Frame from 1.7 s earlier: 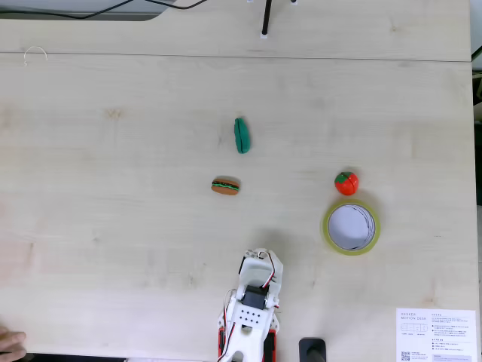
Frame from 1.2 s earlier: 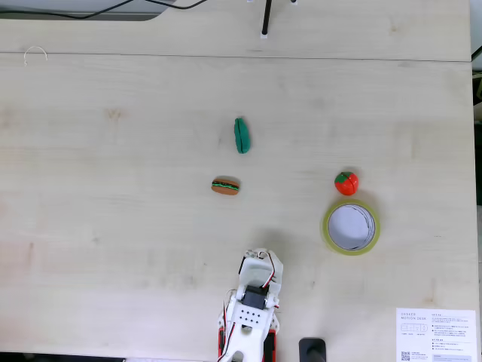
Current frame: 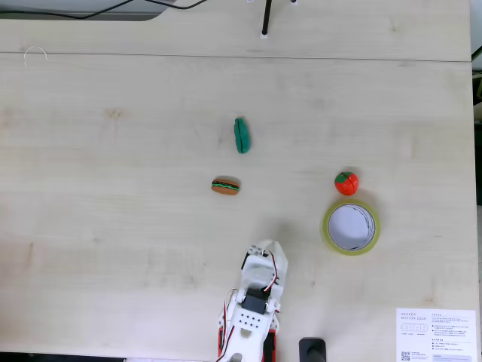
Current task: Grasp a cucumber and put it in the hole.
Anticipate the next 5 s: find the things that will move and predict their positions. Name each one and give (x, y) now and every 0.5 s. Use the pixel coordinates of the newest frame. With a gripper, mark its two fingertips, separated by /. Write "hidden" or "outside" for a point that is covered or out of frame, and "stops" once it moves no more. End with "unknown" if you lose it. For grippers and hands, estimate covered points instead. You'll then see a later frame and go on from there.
green toy cucumber: (242, 136) (242, 136) (242, 136) (242, 136) (242, 136) (242, 136) (241, 136) (242, 136) (259, 135) (312, 149) (353, 187)
gripper: (277, 244)/(277, 244) (289, 214)/(289, 214) (272, 165)/(268, 164) (250, 144)/(225, 140) (250, 142)/(217, 137) (248, 143)/(221, 138) (247, 141)/(234, 139) (247, 141)/(242, 140) (261, 140)/(256, 139) (316, 148)/(311, 145) (364, 193)/(360, 189)

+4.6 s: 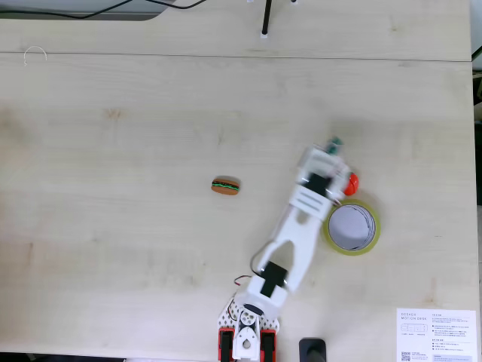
green toy cucumber: (327, 154) (359, 195) hidden hidden hidden (351, 229) stops
gripper: (329, 157)/(325, 154) (366, 200)/(362, 195) (370, 222)/(367, 217) (367, 226)/(356, 209) (367, 227)/(342, 187) (363, 227)/(338, 192) (321, 228)/(295, 204) (302, 241)/(277, 221) (293, 249)/(268, 232) (283, 247)/(271, 241) (277, 254)/(277, 254)

